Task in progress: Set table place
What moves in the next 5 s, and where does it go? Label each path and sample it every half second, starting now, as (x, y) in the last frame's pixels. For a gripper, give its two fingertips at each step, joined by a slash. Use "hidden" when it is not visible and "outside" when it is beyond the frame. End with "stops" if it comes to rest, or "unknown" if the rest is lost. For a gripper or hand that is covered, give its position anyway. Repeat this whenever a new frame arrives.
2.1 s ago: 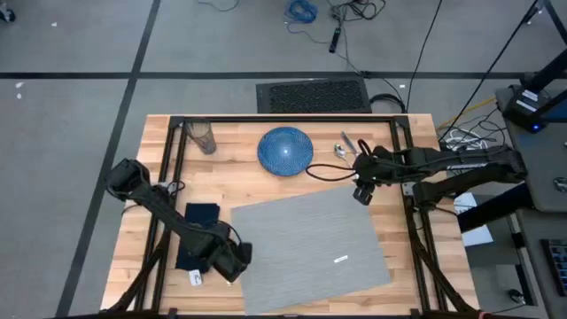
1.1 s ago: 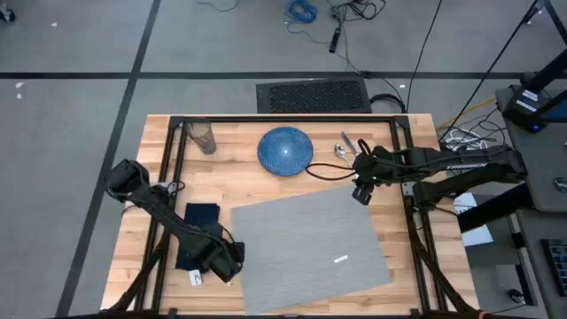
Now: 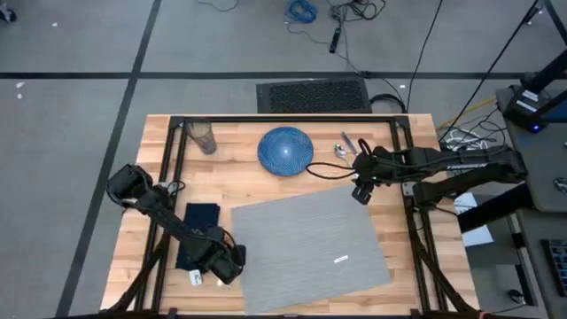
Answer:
silver fork: (221, 254) hidden (199, 230) (200, 232) stops
left gripper: (220, 260)/(223, 258) (212, 250)/(215, 248) (197, 235)/(200, 234) (197, 236)/(201, 235) (198, 238)/(202, 237) (198, 239)/(203, 238) (196, 239)/(205, 236) (194, 238)/(207, 233) (186, 207)/(204, 197) (216, 173)/(229, 164) (237, 194)/(241, 180)
right gripper: (367, 190)/(364, 177) (366, 189)/(363, 176) (365, 187)/(362, 175) (365, 187)/(362, 175) (365, 187)/(362, 175) (365, 187)/(362, 175) (365, 187)/(362, 175) (365, 187)/(362, 175) (361, 183)/(359, 170) (337, 147)/(333, 135) (347, 154)/(354, 144)

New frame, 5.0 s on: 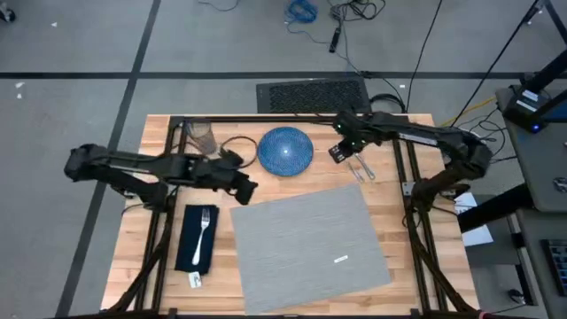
right gripper: (347, 154)/(354, 144) (353, 159)/(361, 151) (356, 161)/(362, 157) (357, 168)/(362, 165) (356, 176)/(365, 171) (356, 179)/(365, 172) (357, 177)/(365, 170) (357, 175)/(365, 168) (357, 175)/(365, 167) (358, 175)/(364, 169) (358, 175)/(363, 172)

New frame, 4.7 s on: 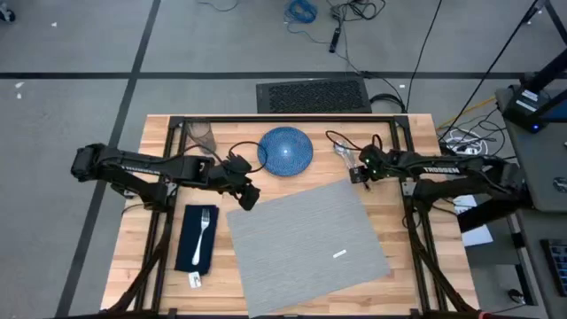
silver table knife: (355, 164) (356, 166) (351, 188) (327, 218) stops
silver spoon: (346, 159) (346, 159) (344, 159) (343, 159) (343, 159) (343, 159) (343, 159) (344, 159) (346, 164) (348, 183) (349, 206)
right gripper: (358, 175)/(363, 170) (359, 175)/(362, 173) (361, 193)/(364, 188) (361, 203)/(362, 192) (357, 192)/(359, 179) (349, 171)/(355, 160) (342, 163)/(351, 157) (343, 163)/(349, 159) (347, 168)/(351, 166) (349, 187)/(352, 184) (349, 210)/(353, 207)

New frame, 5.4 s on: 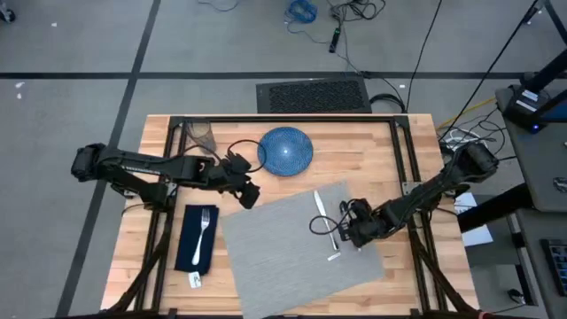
silver table knife: (326, 220) (326, 220) (326, 220) (326, 220) (322, 223) (331, 232) (334, 237) (333, 237) (333, 237) (336, 237) (342, 235)
right gripper: (350, 229)/(353, 226) (346, 230)/(356, 224) (336, 226)/(345, 218) (326, 229)/(335, 222) (324, 229)/(329, 226) (333, 239)/(338, 235) (332, 239)/(338, 235) (325, 232)/(332, 227) (322, 226)/(329, 222) (327, 226)/(334, 222) (337, 224)/(343, 221)

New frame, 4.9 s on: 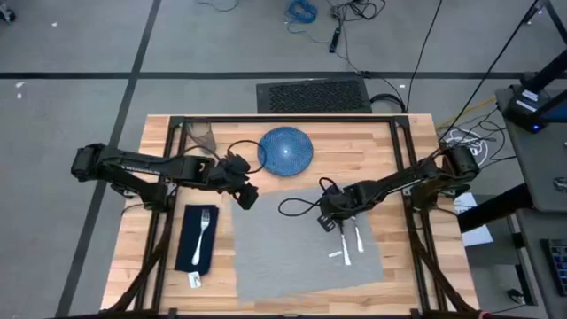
left gripper: (237, 197)/(242, 183) (237, 197)/(242, 183) (240, 199)/(245, 186) (242, 203)/(247, 190) (244, 207)/(249, 193) (245, 207)/(250, 194) (247, 200)/(252, 187) (253, 166)/(252, 152) (260, 163)/(257, 151) (263, 163)/(260, 155) (270, 159)/(268, 154)
right gripper: (336, 224)/(342, 222) (340, 222)/(346, 219) (347, 233)/(353, 229) (346, 229)/(351, 225) (344, 226)/(350, 221) (343, 222)/(349, 217) (342, 215)/(348, 209) (343, 209)/(349, 202) (346, 210)/(351, 203) (349, 214)/(355, 206) (351, 214)/(356, 207)

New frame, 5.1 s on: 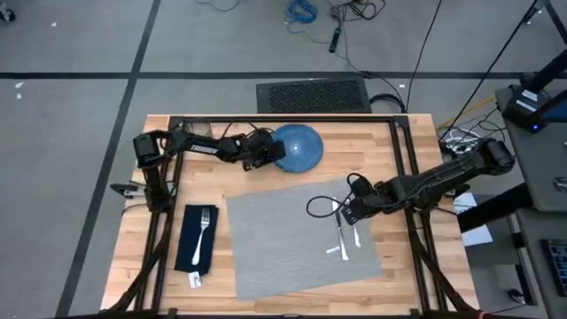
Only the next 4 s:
blue patterned plate: (295, 148) (313, 156) (316, 166) (304, 196) (292, 226) (282, 244) stops
gray placemat: (302, 238) (302, 238) (302, 239) (300, 242) (299, 245) (296, 248) stops
left gripper: (272, 159)/(269, 153) (289, 159)/(287, 154) (292, 164)/(289, 160) (280, 189)/(279, 184) (268, 213)/(269, 209) (259, 228)/(261, 224) (258, 231)/(260, 226) (254, 233)/(259, 226) (247, 236)/(257, 225)
right gripper: (351, 214)/(356, 206) (353, 213)/(358, 206) (357, 209)/(363, 202) (359, 207)/(365, 200) stops

